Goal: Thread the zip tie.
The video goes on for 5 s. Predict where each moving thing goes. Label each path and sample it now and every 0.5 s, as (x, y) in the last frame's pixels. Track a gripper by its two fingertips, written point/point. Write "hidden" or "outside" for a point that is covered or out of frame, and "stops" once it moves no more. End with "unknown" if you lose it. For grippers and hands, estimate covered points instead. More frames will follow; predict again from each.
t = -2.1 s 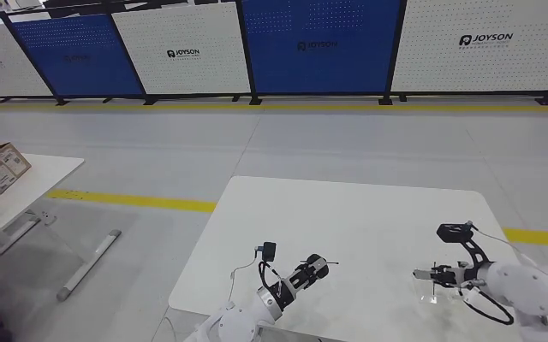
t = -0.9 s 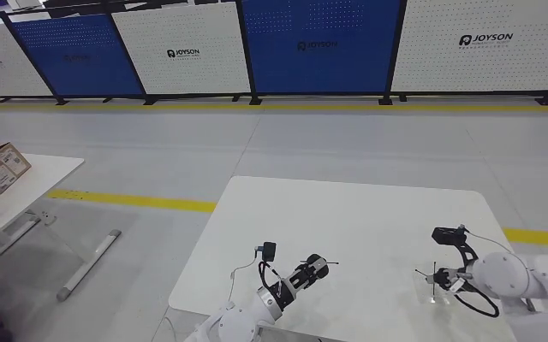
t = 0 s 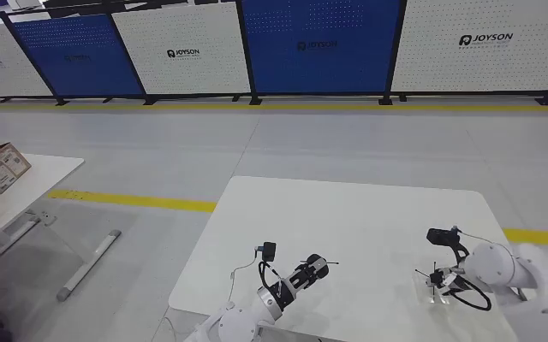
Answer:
black zip tie: (434, 279) (434, 279) (436, 278) (437, 278) (438, 278) (442, 274) (446, 271) (449, 268) stops
robot's right gripper: (425, 284)/(440, 286) (427, 283)/(438, 285) (425, 282)/(436, 284) (430, 283)/(430, 283) (435, 282)/(436, 282) (436, 279)/(437, 279) (438, 270)/(438, 270) (443, 267)/(443, 267) stops

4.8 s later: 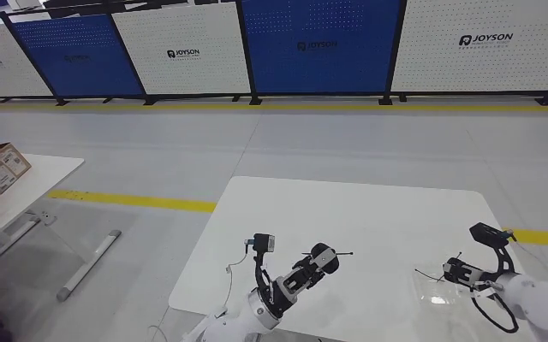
black zip tie: (328, 253) (327, 262) (329, 262) (329, 262) (329, 262) (329, 264) (329, 266) (329, 267) (338, 277) stops
black zip tie: (450, 268) (450, 268) (452, 258) (452, 253) (436, 255) (425, 257) (415, 259) (393, 257) (393, 257) (384, 264) (382, 265)
robot's left gripper: (335, 247)/(335, 247) (334, 258)/(334, 258) (336, 258)/(336, 258) (336, 258)/(336, 258) (336, 258)/(336, 258) (333, 257)/(333, 257) (336, 263)/(336, 263) (336, 263)/(336, 263) (346, 274)/(346, 274) (346, 274)/(346, 274) (346, 269)/(347, 269)
robot's right gripper: (443, 267)/(443, 267) (443, 267)/(443, 267) (444, 254)/(445, 254) (444, 252)/(444, 252) (426, 251)/(426, 252) (426, 251)/(426, 252) (415, 254)/(415, 254) (385, 254)/(386, 254) (385, 254)/(386, 254) (377, 261)/(378, 261) (377, 261)/(377, 261)

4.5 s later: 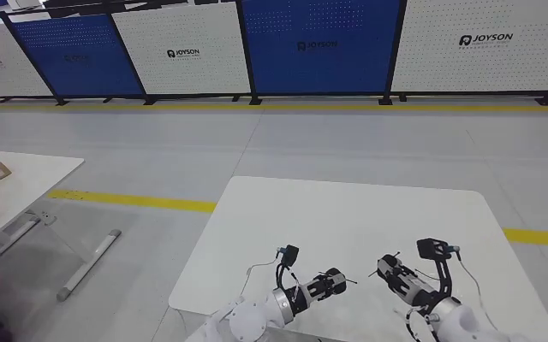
black zip tie: (384, 264) (382, 265) (379, 266) (377, 266) (375, 265) stops
robot's right gripper: (377, 261)/(378, 261) (377, 261)/(377, 261) (371, 264)/(371, 264) (369, 263)/(369, 263) stops

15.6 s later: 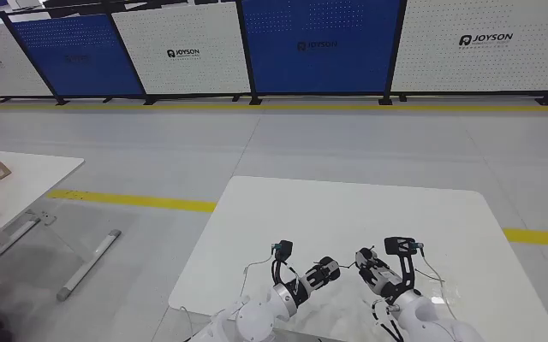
black zip tie: (361, 257) (367, 258) (372, 258) (378, 258) (387, 269) (389, 272) (379, 269) (375, 268) (375, 267) (373, 266) (370, 264)
robot's right gripper: (355, 253)/(356, 253) (355, 253)/(356, 253) (370, 252)/(370, 252) (372, 253)/(372, 253) (389, 265)/(389, 265) (385, 266)/(385, 266) (375, 261)/(376, 261) (369, 262)/(369, 262) (368, 261)/(368, 261) stops

